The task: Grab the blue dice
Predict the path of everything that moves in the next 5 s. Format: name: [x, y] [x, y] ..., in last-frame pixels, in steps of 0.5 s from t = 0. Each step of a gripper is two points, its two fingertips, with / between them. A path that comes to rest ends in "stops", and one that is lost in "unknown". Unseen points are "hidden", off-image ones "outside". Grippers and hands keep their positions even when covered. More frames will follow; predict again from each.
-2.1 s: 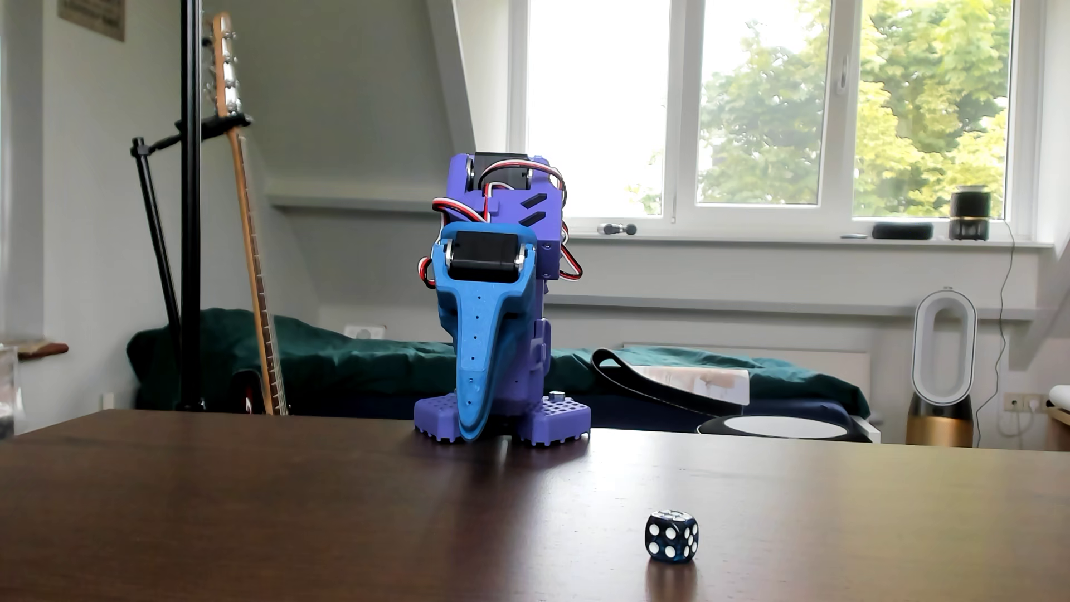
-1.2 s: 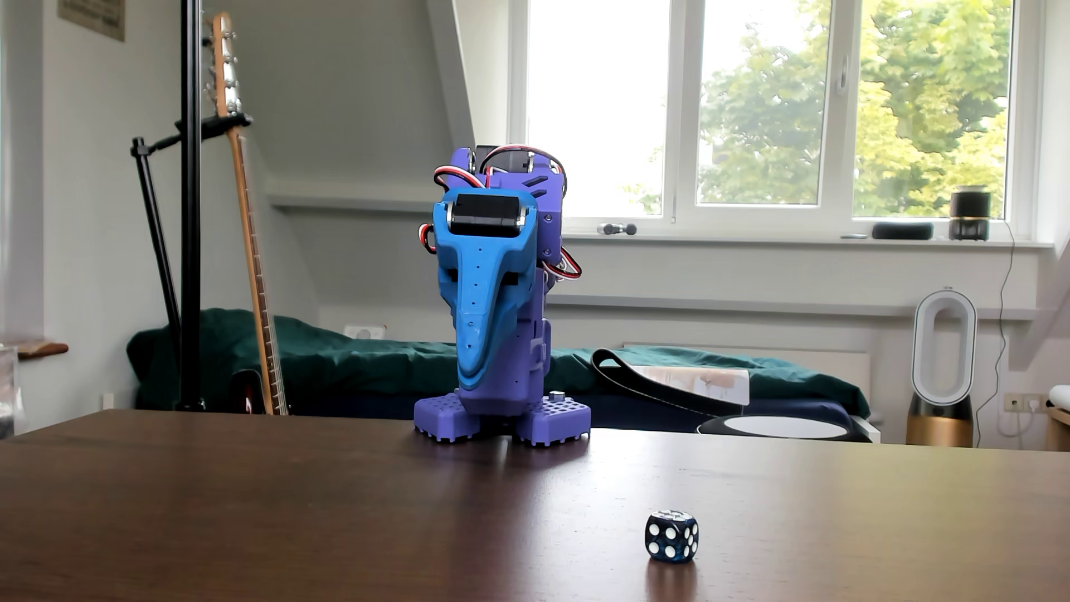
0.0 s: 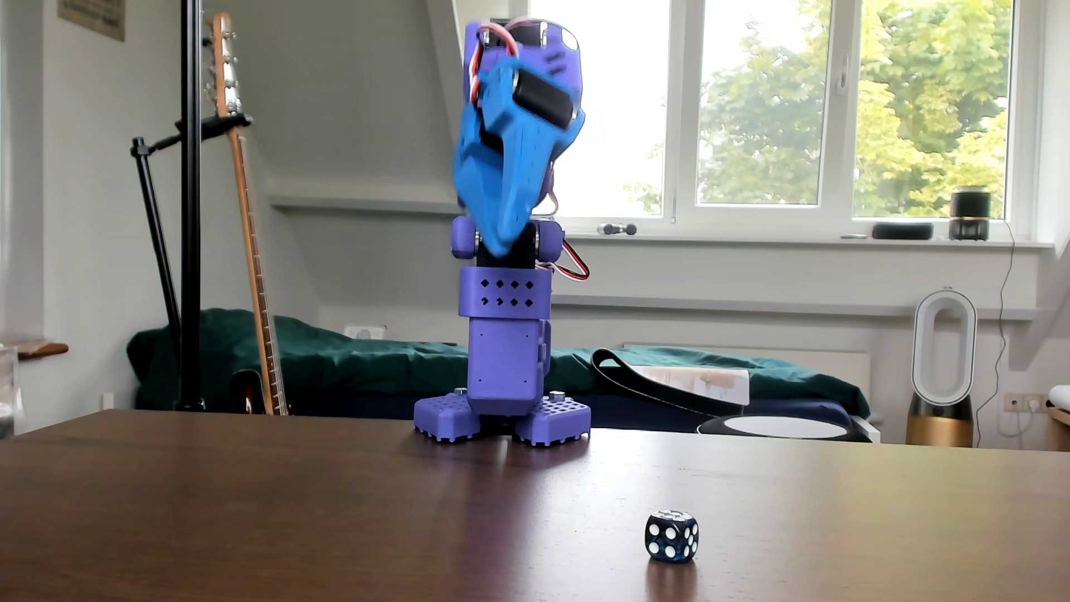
blue robot gripper: [495, 252]/[503, 249] [534, 269]/[545, 269] [620, 400]/[635, 400] [644, 427]/[674, 431] [668, 453]/[712, 462] [685, 479]/[753, 492] [641, 498]/[735, 518] [623, 505]/[716, 528] [634, 518]/[729, 542] [641, 540]/[737, 566] [639, 544]/[711, 562]

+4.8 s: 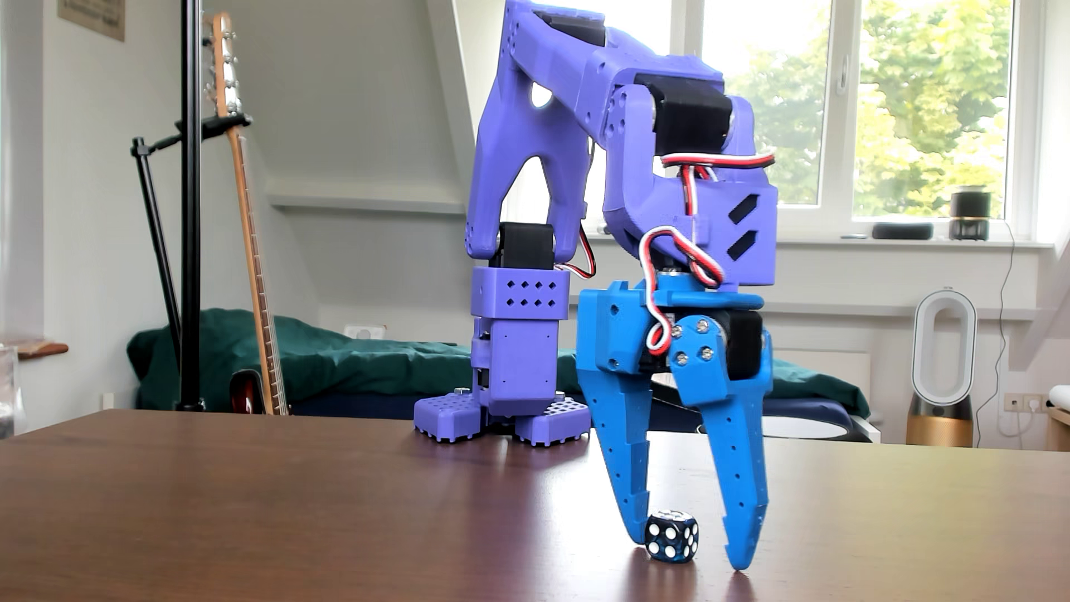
blue dice with white pips: [672, 537] [653, 509] [642, 377] [589, 170] [565, 137] [515, 170] [511, 187] hidden hidden hidden hidden
blue robot gripper: [642, 543]/[739, 569] [635, 521]/[683, 531] [623, 385]/[666, 388] [577, 187]/[603, 154] [558, 159]/[571, 114] [512, 192]/[519, 146] [508, 198]/[523, 134] [518, 196]/[533, 118] [520, 196]/[535, 115] [516, 220]/[528, 155] [489, 304]/[491, 293]

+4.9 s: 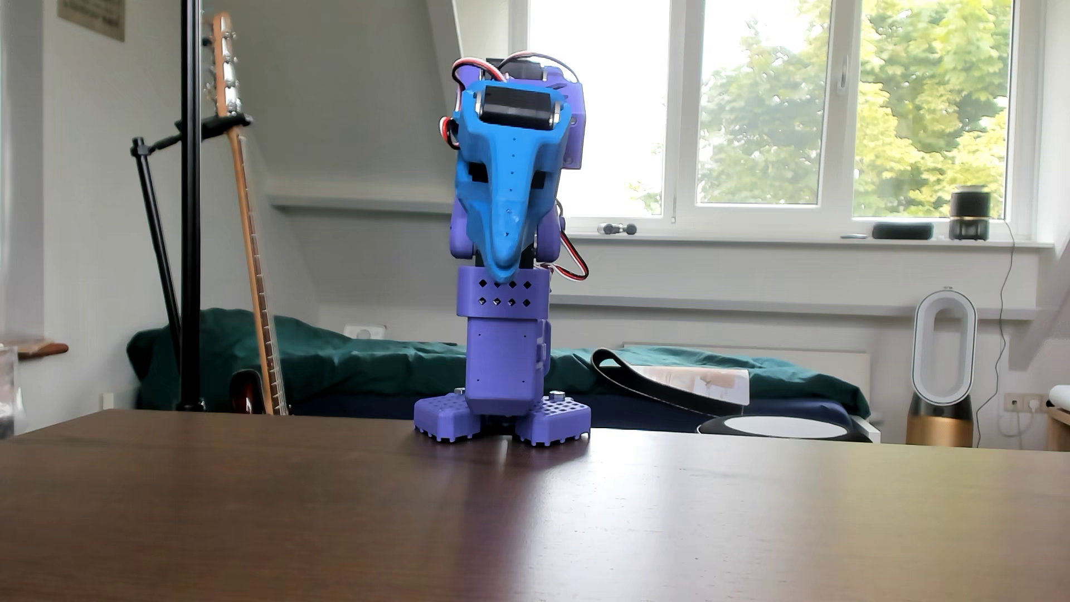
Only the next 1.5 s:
blue robot gripper: [500, 279]/[502, 268] [446, 405]/[446, 396] [433, 416]/[433, 407] [423, 425]/[423, 416]

